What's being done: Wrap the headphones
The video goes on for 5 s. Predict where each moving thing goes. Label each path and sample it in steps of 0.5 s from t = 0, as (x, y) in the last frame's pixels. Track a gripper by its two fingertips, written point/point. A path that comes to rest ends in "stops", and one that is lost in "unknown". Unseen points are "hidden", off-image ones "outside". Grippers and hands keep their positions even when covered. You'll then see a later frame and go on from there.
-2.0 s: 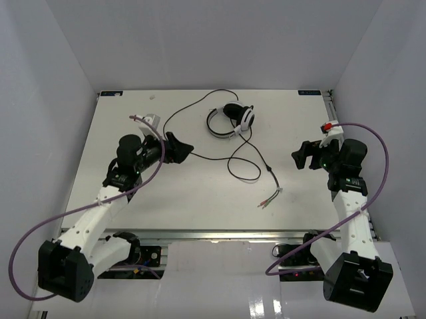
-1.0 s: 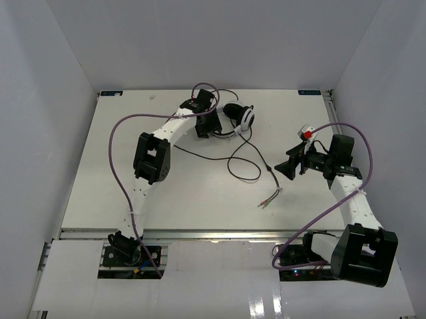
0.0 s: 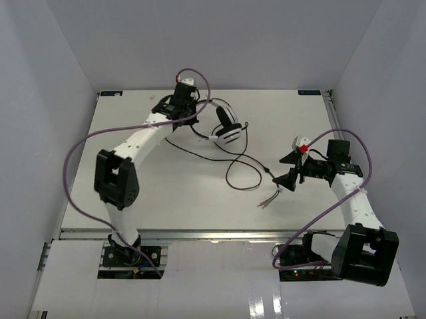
white and black wired headphones: (217, 122) (199, 127) (196, 127) (207, 126) (208, 110) (205, 76) (204, 95) (202, 129) (205, 142) (223, 136) (240, 105)
robot's left gripper: (192, 120)/(192, 120) (161, 115)/(161, 115) (161, 125)/(161, 125) (176, 125)/(176, 125) (187, 128)/(187, 128) (192, 104)/(192, 104) (189, 77)/(189, 77) (177, 126)/(177, 126) (183, 128)/(183, 128) (207, 140)/(207, 140) (216, 93)/(216, 93)
robot's right gripper: (272, 179)/(278, 161) (240, 146)/(245, 124) (234, 149)/(238, 128) (225, 155)/(229, 136) (225, 158)/(224, 141) (215, 177)/(211, 160) (206, 164)/(206, 163) (233, 140)/(233, 139) (252, 118)/(252, 117) (238, 123)/(238, 122) (228, 141)/(229, 133)

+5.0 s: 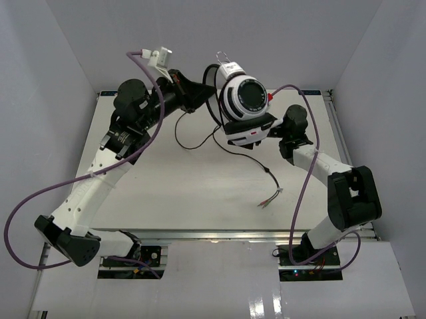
white and black wired headphones: (240, 105) (234, 66) (217, 46) (191, 45) (208, 135) (216, 144) (232, 96) (215, 66) (203, 96) (198, 101) (194, 83)
robot's left gripper: (215, 88)/(215, 88) (211, 59)/(211, 59) (189, 55)/(189, 55) (159, 59)/(159, 59) (182, 128)/(182, 128) (191, 127)/(191, 127) (210, 90)/(210, 90) (177, 58)/(177, 58) (169, 94)/(169, 94) (156, 80)/(156, 80) (155, 73)/(155, 73)
robot's right gripper: (227, 141)/(227, 133) (224, 141)/(225, 124) (206, 177)/(206, 175) (210, 163)/(210, 162) (237, 117)/(237, 116) (243, 120)/(243, 120) (224, 150)/(224, 147) (218, 166)/(218, 164) (222, 155)/(222, 155) (225, 157)/(230, 138) (223, 136)/(229, 116)

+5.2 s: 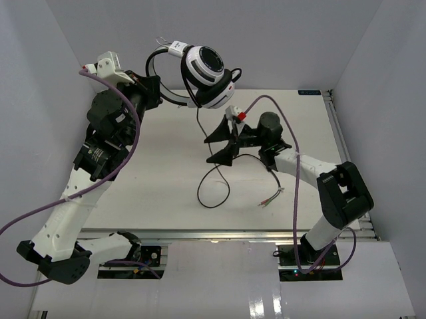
white and black wired headphones: (193, 76) (194, 78) (202, 98) (219, 138) (229, 143) (235, 125) (209, 77) (211, 108) (221, 152) (238, 150) (244, 121)
robot's left gripper: (158, 76)/(158, 76) (159, 78)/(159, 78) (165, 89)/(165, 89) (196, 124)/(196, 124) (209, 132)/(209, 132) (210, 114)/(210, 114) (175, 84)/(175, 84) (180, 109)/(180, 109) (198, 134)/(198, 134) (216, 139)/(216, 139) (231, 107)/(231, 107)
robot's right gripper: (206, 159)/(204, 142) (203, 169)/(203, 168) (229, 134)/(230, 134) (239, 120)/(240, 120) (234, 134)/(237, 123) (229, 166)/(227, 155) (223, 171)/(223, 171) (224, 128)/(225, 128) (247, 130)/(247, 129) (238, 135)/(238, 134) (234, 157)/(232, 149)

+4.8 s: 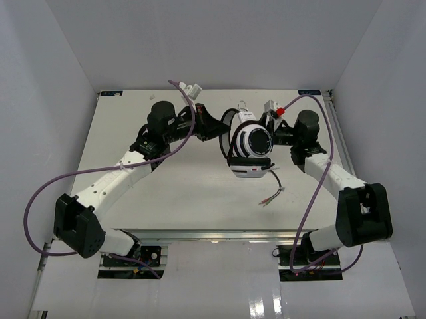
white and black wired headphones: (248, 144) (238, 87) (207, 67) (225, 147) (228, 157) (237, 136) (241, 124) (238, 120) (237, 119) (226, 116) (227, 116)
robot's left gripper: (230, 127)/(230, 127) (211, 81)/(211, 81) (176, 74)/(176, 74) (198, 129)/(198, 129) (212, 132)/(212, 132) (223, 109)/(223, 109) (217, 110)/(217, 110) (213, 104)/(213, 104) (215, 103)/(215, 103) (203, 101)/(203, 101) (203, 101)/(203, 101)
robot's right gripper: (238, 148)/(238, 138) (228, 170)/(227, 167) (216, 136)/(216, 136) (250, 132)/(250, 131) (252, 129)/(255, 124) (248, 126)/(256, 116) (278, 109)/(295, 93) (262, 154)/(262, 129) (234, 133)/(235, 131) (245, 150)/(254, 130) (226, 143)/(232, 130)

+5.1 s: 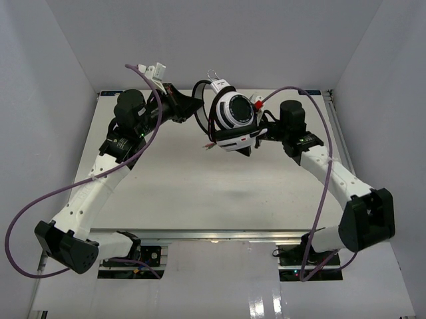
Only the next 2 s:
white and black wired headphones: (227, 116) (228, 119) (215, 127) (200, 152) (205, 143)
robot's left gripper: (202, 100)/(202, 100) (203, 105)/(203, 105) (190, 132)/(190, 132) (181, 168)/(181, 168) (183, 166)/(188, 157)
robot's right gripper: (228, 145)/(235, 128) (228, 129)/(228, 129) (228, 155)/(228, 154) (217, 166)/(217, 166) (222, 163)/(230, 157)

